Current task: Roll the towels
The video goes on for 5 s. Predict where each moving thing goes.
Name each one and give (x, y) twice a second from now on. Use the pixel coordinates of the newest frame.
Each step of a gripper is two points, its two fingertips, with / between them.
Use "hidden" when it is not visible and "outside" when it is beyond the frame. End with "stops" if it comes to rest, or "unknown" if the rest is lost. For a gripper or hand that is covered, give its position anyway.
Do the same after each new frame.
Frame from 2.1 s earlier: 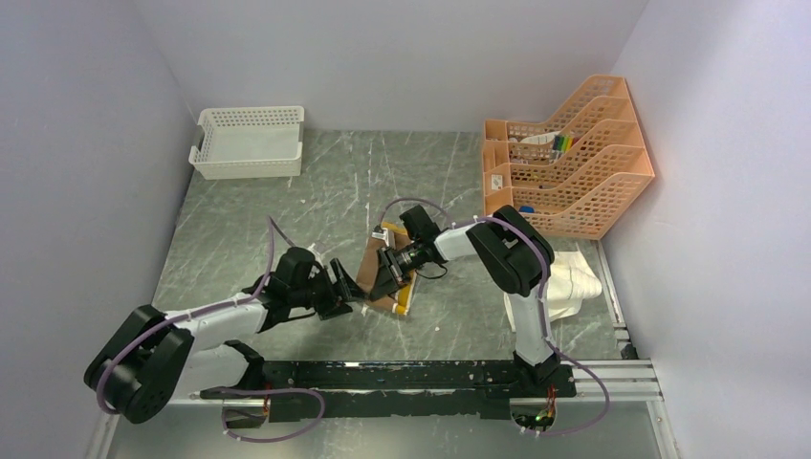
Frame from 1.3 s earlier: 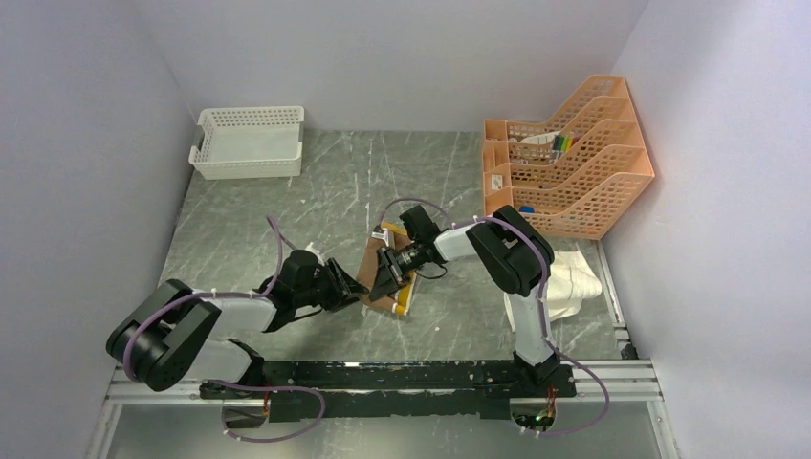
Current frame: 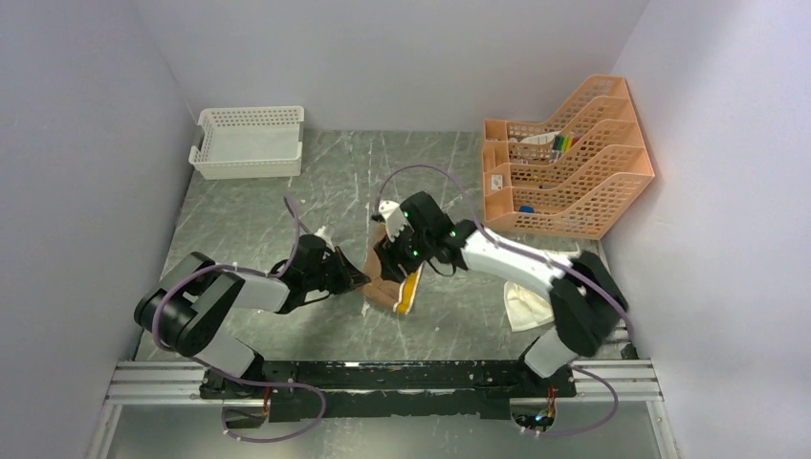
robot's left gripper: (367, 281)/(367, 281) (370, 280)/(370, 280) (361, 284)/(368, 281) (336, 291)/(360, 280) (348, 287)/(370, 276) (361, 283)/(374, 277) (375, 279)/(378, 278) (376, 279)/(379, 278) (376, 279)/(379, 278) (375, 279)/(378, 278) (369, 280)/(376, 277)
robot's right gripper: (383, 277)/(395, 262) (386, 306)/(393, 290) (377, 306)/(378, 305) (387, 283)/(388, 283) (385, 290)/(386, 290) (386, 291)/(387, 291) (384, 283)/(395, 275) (380, 286)/(392, 267) (383, 307)/(395, 283) (384, 304)/(392, 286) (386, 291)/(388, 287)

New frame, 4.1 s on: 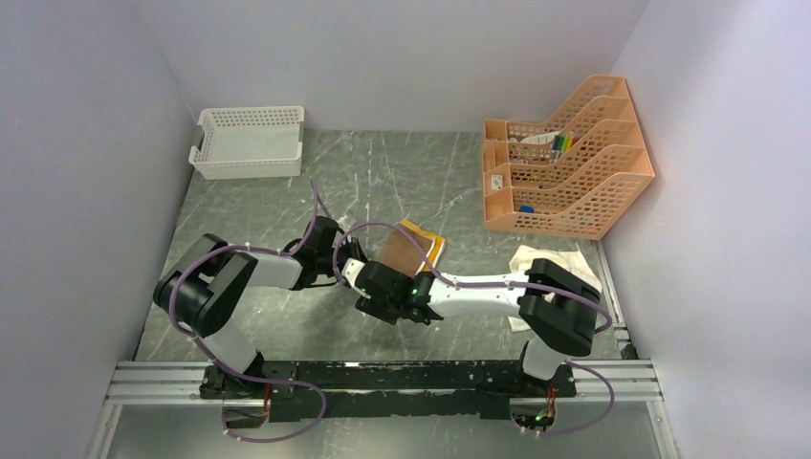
robot's left gripper: (376, 279)/(379, 278) (373, 279)/(376, 278) (360, 279)/(373, 274) (337, 266)/(354, 259) (355, 284)/(370, 279) (372, 293)/(386, 288) (376, 290)/(388, 285) (373, 287)/(386, 279) (375, 283)/(380, 280) (374, 275)/(374, 275) (374, 275)/(374, 275)
robot's right gripper: (385, 307)/(395, 285) (384, 301)/(391, 287) (388, 288)/(389, 287) (381, 284)/(383, 284) (390, 280)/(391, 281) (385, 286)/(386, 286) (382, 290)/(383, 291) (383, 293)/(384, 294) (384, 294)/(385, 294) (367, 289)/(382, 278) (382, 298)/(397, 280)

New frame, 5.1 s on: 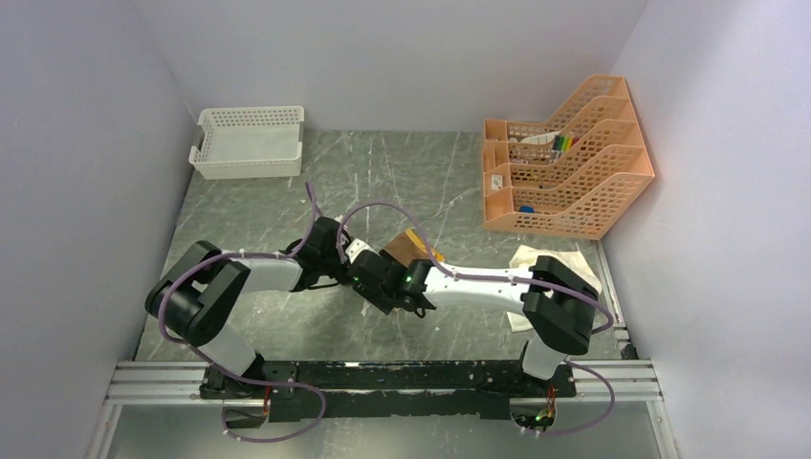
robot's left gripper: (374, 275)/(374, 275) (375, 274)/(376, 274) (376, 275)/(377, 274) (354, 272)/(372, 264) (346, 270)/(365, 264) (358, 273)/(377, 268) (368, 267)/(385, 262) (376, 269)/(392, 265) (392, 266)/(396, 265) stops
robot's right gripper: (383, 297)/(397, 279) (379, 307)/(393, 285) (384, 299)/(389, 290) (386, 293)/(390, 288) (390, 285)/(396, 283) (395, 291)/(400, 292) (401, 287)/(402, 287) (402, 282)/(403, 283) (402, 281)/(403, 283) (388, 253)/(405, 244) (391, 286)/(407, 268)

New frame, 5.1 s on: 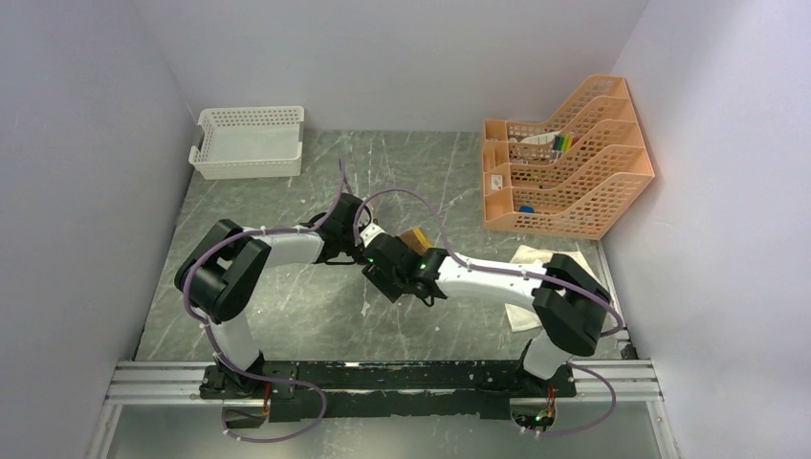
robot's left gripper: (392, 261)/(392, 261) (392, 262)/(392, 262) (380, 261)/(398, 257) (377, 250)/(397, 245) (394, 262)/(412, 257) (407, 270)/(417, 266) (406, 273)/(414, 270) stops
robot's right gripper: (390, 286)/(406, 268) (393, 289)/(407, 275) (404, 281)/(406, 280) (413, 270)/(415, 269) (410, 271)/(413, 273) (410, 276)/(413, 277) (404, 266)/(423, 263) (410, 246)/(428, 247) (400, 252)/(418, 255) (398, 245)/(416, 248) (388, 243)/(400, 244)

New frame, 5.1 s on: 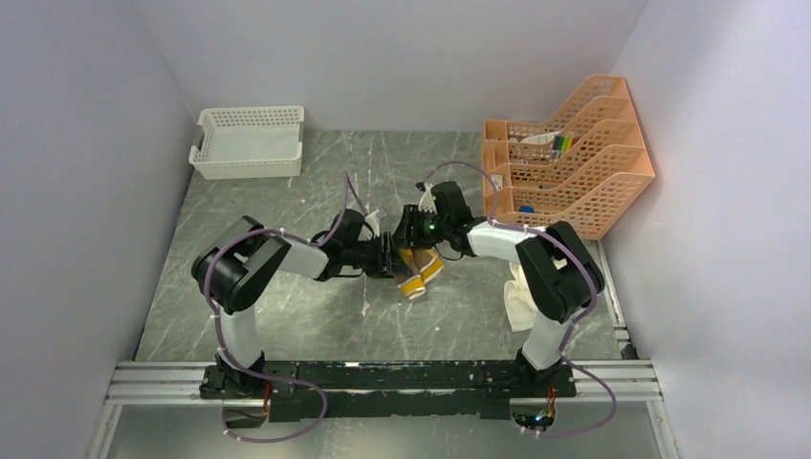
brown and yellow towel: (418, 266) (415, 265) (412, 264) (410, 263) (407, 259) (407, 258) (407, 257) (408, 252) stops
robot's left gripper: (403, 276)/(412, 273) (400, 279)/(408, 277) (400, 280)/(409, 277) (399, 276)/(406, 272) (392, 278)/(398, 270) (391, 278)/(396, 270) (381, 275)/(389, 263) (365, 249)/(380, 238) (381, 254)/(398, 248) (391, 254)/(407, 249) (397, 247)/(405, 245)
robot's right gripper: (388, 244)/(398, 245) (379, 241)/(399, 241) (410, 226)/(443, 220) (396, 287)/(425, 266) (390, 300)/(414, 273) (389, 290)/(407, 271) (394, 280)/(397, 278) (406, 271)/(409, 270) (408, 267)/(410, 268) (408, 268)/(410, 269) (398, 253)/(420, 248)

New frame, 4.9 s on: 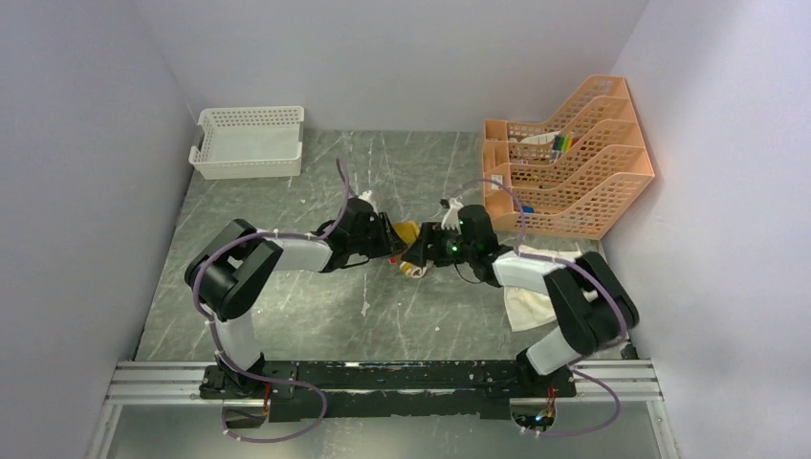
brown and yellow towel: (412, 249) (414, 246) (414, 244) (415, 242) (417, 238) (418, 237) (421, 239) (422, 240) (424, 239) (407, 224) (343, 171)
robot's left gripper: (398, 248)/(406, 245) (396, 246)/(405, 244) (397, 247)/(406, 245) (389, 249)/(407, 244) (384, 247)/(403, 240) (398, 247)/(416, 241) (409, 245)/(425, 239) (415, 244)/(434, 234) (423, 242)/(439, 236) (424, 239)/(430, 238) (353, 187)/(360, 186)
robot's right gripper: (403, 255)/(422, 254) (398, 278)/(421, 261) (398, 282)/(417, 265) (407, 271)/(410, 269) (425, 262)/(426, 262) (422, 261)/(423, 262) (421, 262)/(422, 263) (418, 265)/(419, 266) (417, 264)/(418, 265) (406, 261)/(423, 266) (417, 248)/(438, 242)

